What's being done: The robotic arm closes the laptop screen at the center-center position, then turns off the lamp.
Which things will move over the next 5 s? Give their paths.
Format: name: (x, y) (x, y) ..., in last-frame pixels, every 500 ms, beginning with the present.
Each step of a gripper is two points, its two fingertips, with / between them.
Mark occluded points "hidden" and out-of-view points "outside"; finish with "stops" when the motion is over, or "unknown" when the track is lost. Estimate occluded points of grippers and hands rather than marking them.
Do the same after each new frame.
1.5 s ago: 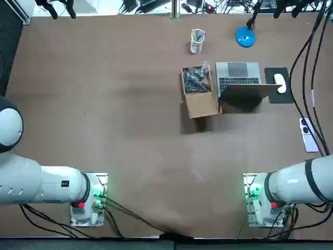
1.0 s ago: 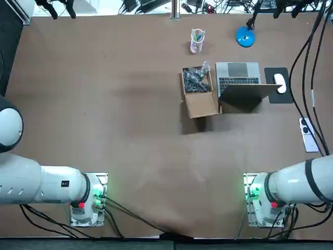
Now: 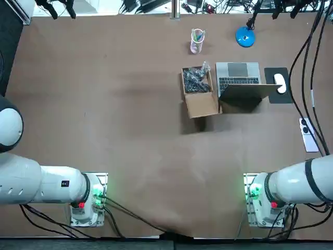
right gripper: (274, 19)/(292, 18) (276, 23)/(289, 23) (277, 28)/(286, 28) (278, 37)/(282, 38) (273, 68)/(277, 69) (266, 86)/(270, 87) (261, 93)/(264, 94) (256, 97)/(260, 98) (253, 93)/(257, 94) (251, 87)/(255, 88) (249, 77)/(253, 78)

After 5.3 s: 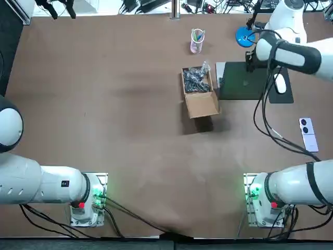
right gripper: (248, 71)/(251, 72) (244, 69)/(247, 70) (240, 67)/(244, 68) (238, 66)/(242, 66) (239, 60)/(243, 60) (242, 50)/(246, 50) (244, 42)/(248, 42) (244, 38)/(247, 39) (243, 36)/(246, 36) (241, 34)/(244, 35) (240, 34)/(243, 35)

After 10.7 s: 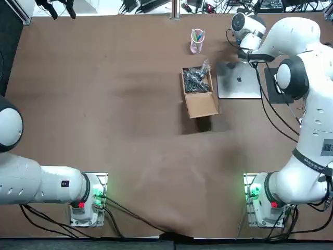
right gripper: (243, 39)/(247, 39) (243, 39)/(247, 39) (243, 38)/(247, 39) (244, 38)/(247, 39) (244, 38)/(247, 39) (244, 38)/(247, 39) (244, 38)/(247, 39) (244, 35)/(248, 36) (244, 32)/(247, 32) (244, 30)/(247, 30) (243, 29)/(246, 30)

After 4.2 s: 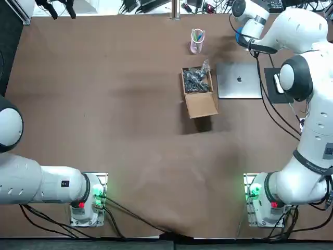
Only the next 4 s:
right gripper: (244, 30)/(247, 31) (243, 29)/(247, 30) (242, 30)/(245, 30) (241, 31)/(246, 31) (248, 31)/(260, 30) (267, 27)/(286, 26) (280, 25)/(299, 24) stops

